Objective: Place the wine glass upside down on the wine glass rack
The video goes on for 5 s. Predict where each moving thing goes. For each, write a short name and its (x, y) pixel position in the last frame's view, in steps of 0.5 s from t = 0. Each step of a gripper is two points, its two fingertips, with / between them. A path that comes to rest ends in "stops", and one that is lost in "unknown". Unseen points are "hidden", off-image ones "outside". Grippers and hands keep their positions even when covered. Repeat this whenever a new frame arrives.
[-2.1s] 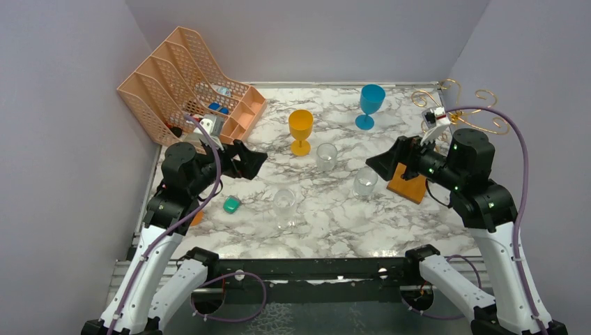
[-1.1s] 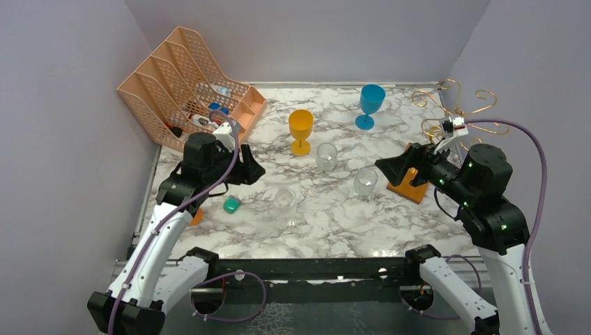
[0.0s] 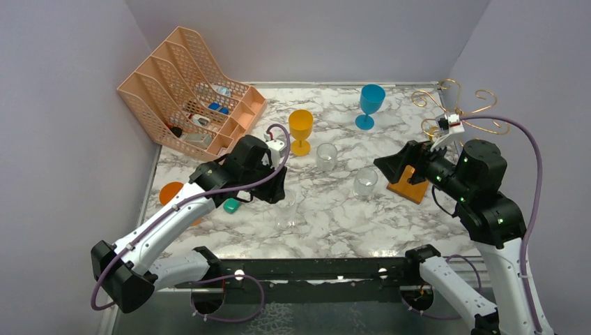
clear wine glass: (285, 207) (286, 207) (286, 203) (287, 181) (289, 160) (295, 154) (297, 154) (298, 155) (303, 151) (320, 131) (337, 102)
robot's left gripper: (275, 190)/(285, 196) (276, 192)/(279, 194) (272, 192)/(272, 192) (272, 173)/(272, 173) (267, 155)/(267, 155) (271, 148)/(271, 148) (274, 150)/(274, 150) (275, 151)/(275, 151) (272, 150)/(277, 153) (258, 152)/(281, 164) (256, 161)/(281, 173)
robot's right gripper: (376, 158)/(399, 154) (376, 158)/(399, 154) (377, 158)/(401, 154) (378, 153)/(399, 149) (365, 143)/(375, 144) (344, 147)/(351, 148) (336, 149)/(339, 149) (335, 147)/(337, 147) (338, 144)/(338, 144) (361, 119)/(361, 119) (382, 81)/(382, 81)

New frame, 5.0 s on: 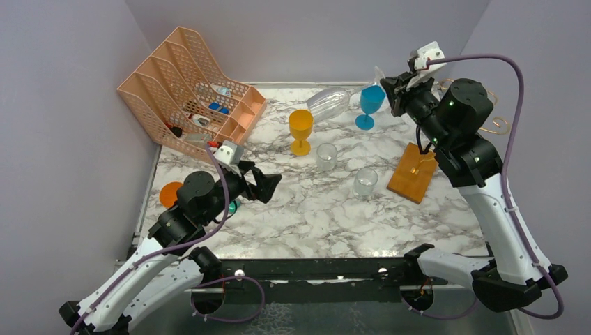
clear wine glass: (338, 100) (359, 91) (367, 76) (376, 71) (391, 78) (409, 88) (419, 96) (427, 99) stops
robot's left gripper: (257, 163)/(281, 175) (255, 167)/(280, 180) (253, 166)/(278, 179) (250, 166)/(275, 179) (250, 166)/(275, 179) (249, 165)/(275, 179) (248, 166)/(273, 180) (245, 165)/(271, 179) stops
robot's right gripper: (384, 78)/(384, 78) (397, 61)/(397, 61) (396, 52)/(396, 52) (408, 47)/(408, 47) (419, 59)/(419, 59) (438, 71)/(438, 71) (450, 75)/(450, 75) (455, 78)/(455, 78) (460, 79)/(460, 79) (457, 77)/(457, 77) (455, 75)/(455, 75)

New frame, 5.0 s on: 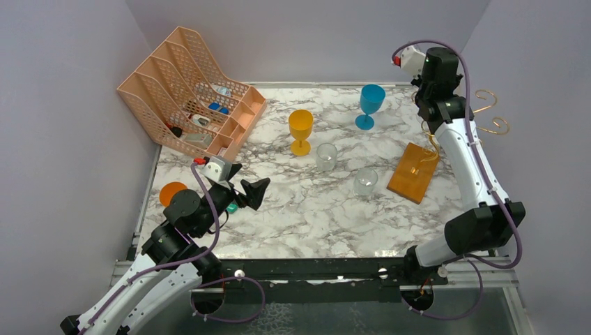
robot's left gripper: (244, 164)/(270, 178) (244, 164)/(270, 178) (243, 164)/(270, 178) (244, 164)/(270, 178) (244, 164)/(270, 178) (244, 164)/(270, 178) (245, 164)/(271, 178) (244, 164)/(271, 175) (215, 148)/(247, 147) (208, 157)/(237, 152) (190, 159)/(206, 151)
robot's right gripper: (455, 75)/(455, 75) (452, 76)/(452, 76) (449, 74)/(449, 74) (446, 77)/(446, 77) (443, 80)/(443, 80) (438, 83)/(439, 81) (427, 84)/(436, 77) (402, 82)/(436, 72) (375, 127)/(397, 125) (371, 157)/(388, 152) (377, 156)/(395, 153)

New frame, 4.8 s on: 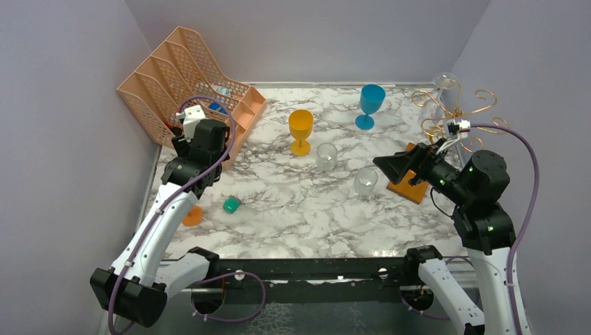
orange wine glass: (179, 202) (179, 202) (180, 203) (180, 204) (180, 204) (180, 204) (179, 204) (178, 201) (175, 179) (192, 158) (226, 144)
robot's left gripper: (193, 156)/(215, 148) (183, 170)/(199, 160) (177, 179)/(189, 170) (174, 178)/(185, 169) (174, 188)/(182, 179) (179, 193)/(184, 187) (181, 191)/(183, 190) (180, 186)/(180, 186) (168, 166)/(168, 166) (189, 148)/(189, 148) (228, 133)/(228, 133)
robot's right gripper: (376, 156)/(394, 152) (377, 156)/(396, 153) (376, 155)/(394, 152) (375, 155)/(393, 153) (374, 155)/(391, 153) (374, 156)/(390, 154) (373, 157)/(388, 155) (371, 158)/(385, 156) (370, 155)/(384, 153) (367, 147)/(381, 145) (366, 128)/(381, 122)

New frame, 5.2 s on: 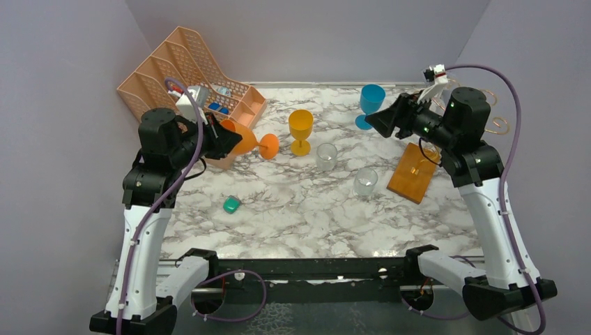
orange wine glass: (245, 140) (273, 134) (277, 136) (280, 140) (288, 139) (301, 129) (326, 119) (359, 113) (367, 119) (377, 122) (388, 124)
robot's left gripper: (242, 135)/(242, 135) (261, 134)/(261, 134) (263, 135)/(263, 135) (265, 137)/(265, 137) (261, 139)/(270, 145) (255, 142)/(270, 150) (254, 157)/(271, 163) (252, 168)/(270, 174) stops
robot's right gripper: (367, 117)/(380, 114) (327, 143)/(337, 143) (309, 147)/(315, 146) (312, 139)/(314, 139) (319, 132)/(319, 132) (338, 110)/(338, 110) (364, 93)/(364, 93) (386, 91)/(386, 91) (382, 98)/(382, 98) (392, 97)/(392, 97) (403, 104)/(403, 104)

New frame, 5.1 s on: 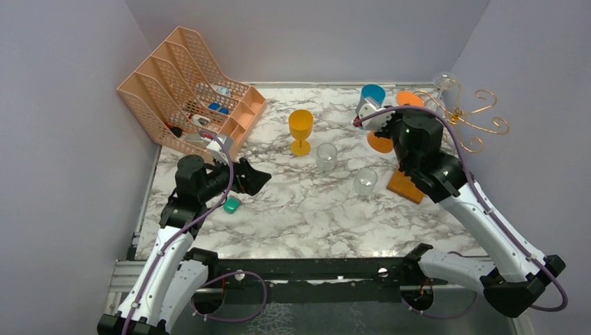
orange wine glass: (391, 125) (398, 125) (404, 125) (411, 125) (415, 123) (413, 118) (411, 114) (409, 111) stops
robot's right gripper: (407, 104)/(407, 104) (418, 105)/(418, 105) (424, 104)/(424, 104) (429, 105)/(429, 105) (433, 105)/(433, 105) (431, 97)/(431, 97) (429, 91)/(429, 91) (422, 89)/(422, 89) stops

